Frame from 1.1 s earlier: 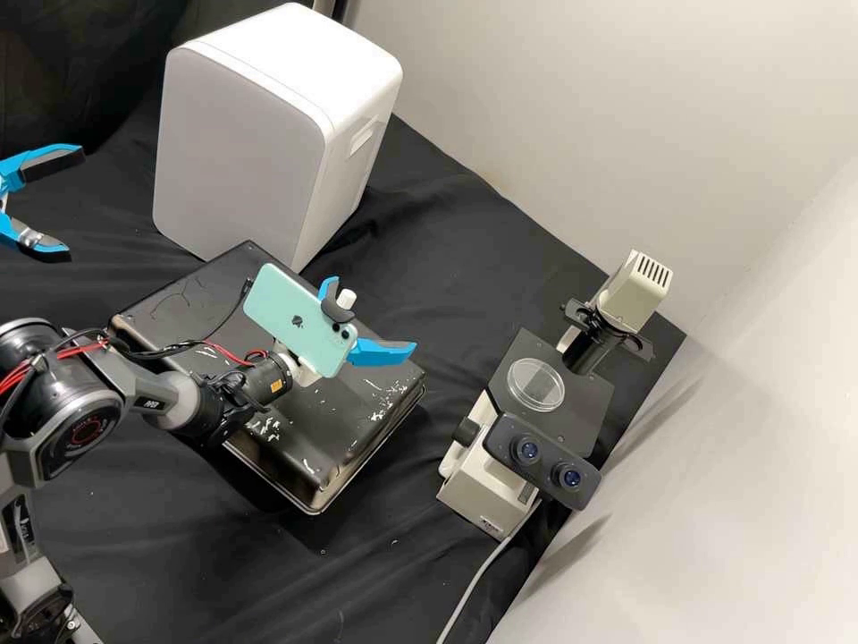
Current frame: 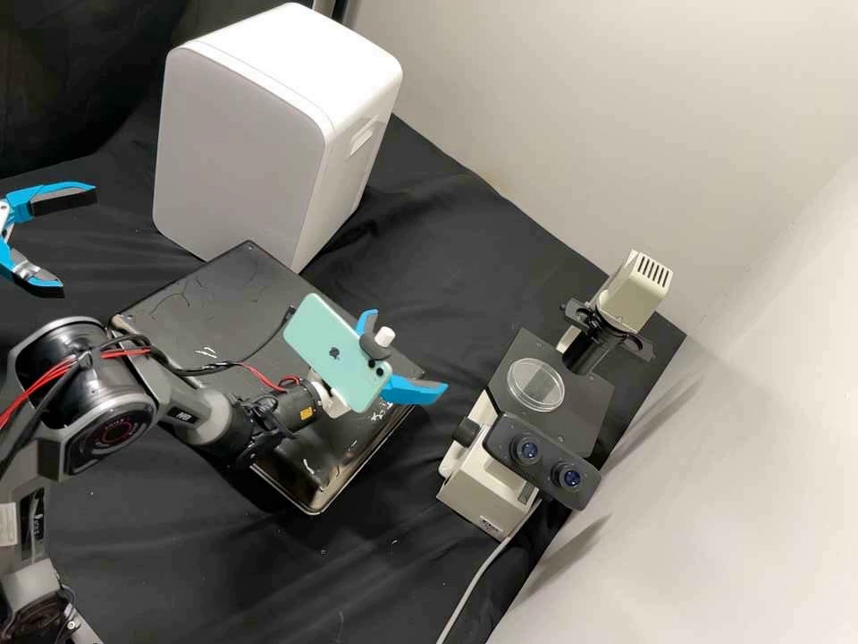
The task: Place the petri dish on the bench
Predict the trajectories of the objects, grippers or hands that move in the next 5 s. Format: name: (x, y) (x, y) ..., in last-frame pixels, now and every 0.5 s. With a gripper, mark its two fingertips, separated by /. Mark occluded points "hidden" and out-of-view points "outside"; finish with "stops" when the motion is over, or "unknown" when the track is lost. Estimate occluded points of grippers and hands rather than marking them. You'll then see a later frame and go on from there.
left gripper: (95, 189)/(63, 287) (95, 188)/(63, 288) (97, 192)/(63, 291) (98, 196)/(63, 298) (99, 200)/(63, 301) (100, 203)/(64, 304) (101, 205)/(64, 305) (101, 208)/(64, 308) stops
right gripper: (377, 311)/(448, 385) (410, 305)/(479, 381) (439, 309)/(506, 387) (462, 329)/(528, 407) (484, 337)/(548, 418) (502, 341)/(564, 422) (514, 344)/(573, 423) (521, 346)/(578, 420) (521, 344)/(575, 411) (517, 341)/(569, 400) (514, 338)/(564, 389)

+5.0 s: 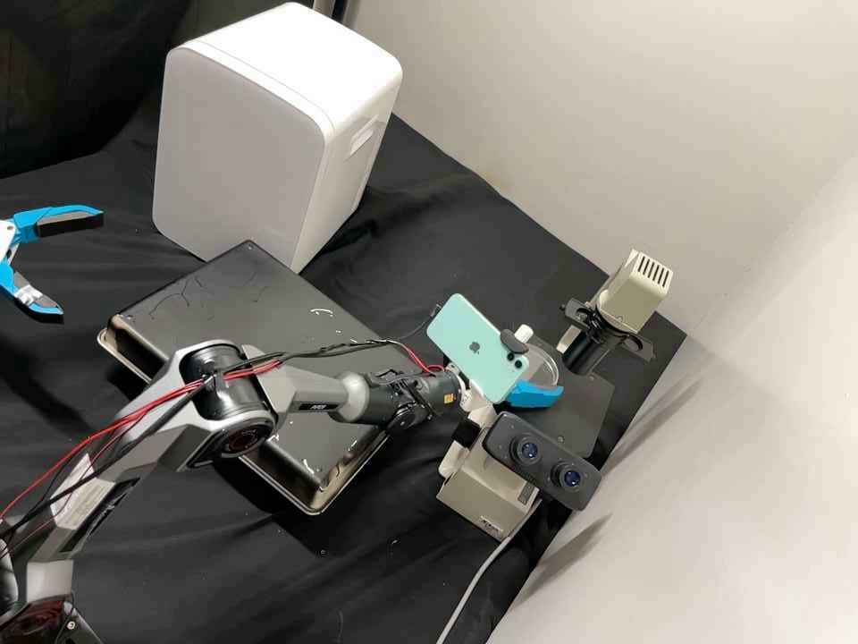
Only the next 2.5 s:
clear petri dish: (530, 369) (523, 367) (509, 364) (467, 352) (421, 326) (383, 325)
right gripper: (513, 338)/(563, 388) (507, 335)/(556, 387) (493, 332)/(542, 385) (449, 320)/(499, 373) (404, 294)/(455, 344) (366, 294)/(418, 341)

